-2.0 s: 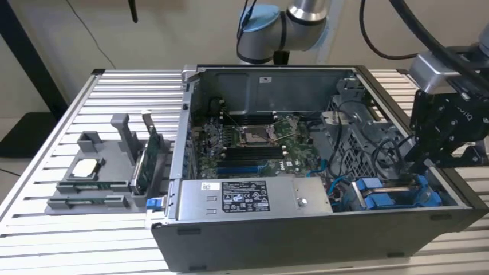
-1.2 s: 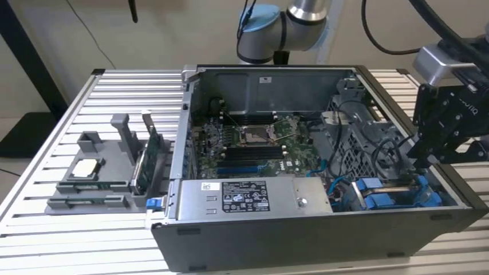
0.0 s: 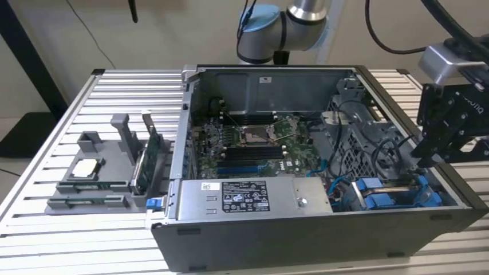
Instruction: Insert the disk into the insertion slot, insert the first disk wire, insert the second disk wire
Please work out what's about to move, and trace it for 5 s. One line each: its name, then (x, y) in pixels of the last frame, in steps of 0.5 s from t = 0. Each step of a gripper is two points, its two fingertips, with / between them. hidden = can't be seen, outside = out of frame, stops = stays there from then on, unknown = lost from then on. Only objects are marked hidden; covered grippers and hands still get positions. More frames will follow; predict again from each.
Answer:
gripper: (419, 156)/(425, 165) (423, 150)/(430, 159) (423, 145)/(429, 154) (421, 141)/(427, 150) (423, 139)/(429, 148) stops

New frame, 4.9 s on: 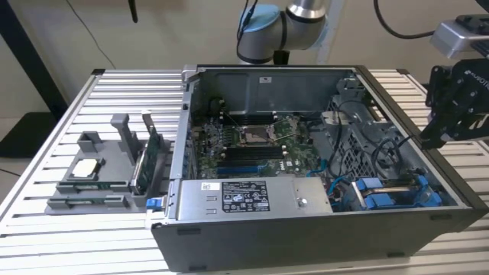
black disk wire: (391, 150) (391, 150) (391, 150) (391, 149) (388, 147) (382, 146) (376, 144) (370, 143) (368, 144) (367, 147) (367, 150)
gripper: (426, 138)/(433, 146) (427, 141)/(430, 146) (426, 144)/(429, 147) (427, 143)/(429, 146) (422, 140)/(424, 143) (413, 139)/(416, 142) (401, 140)/(403, 143) (394, 141)/(396, 144) (391, 146)/(392, 149) (388, 151)/(390, 154) (389, 157)/(390, 160)

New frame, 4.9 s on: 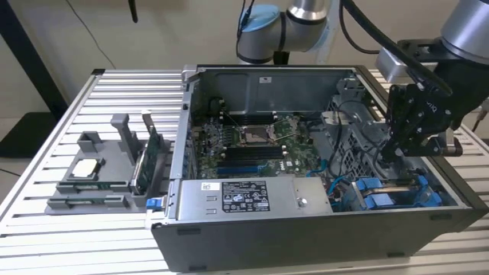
gripper: (388, 156)/(390, 159) (391, 165)/(392, 168) (391, 169)/(393, 173) (393, 171)/(395, 174) (395, 172)/(397, 175) stops

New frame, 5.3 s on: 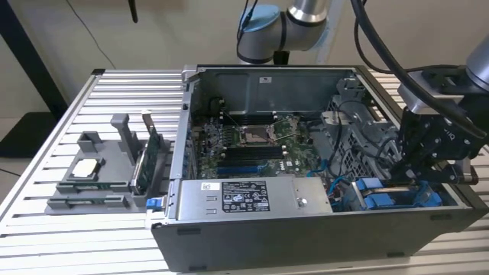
gripper: (398, 175)/(400, 178) (398, 175)/(400, 178) (397, 173)/(399, 177) (397, 173)/(399, 176) (397, 174)/(399, 177) (397, 174)/(399, 178) (396, 175)/(398, 179) (395, 173)/(399, 180) (401, 165)/(405, 172) (406, 157)/(410, 165) (410, 152)/(415, 159)

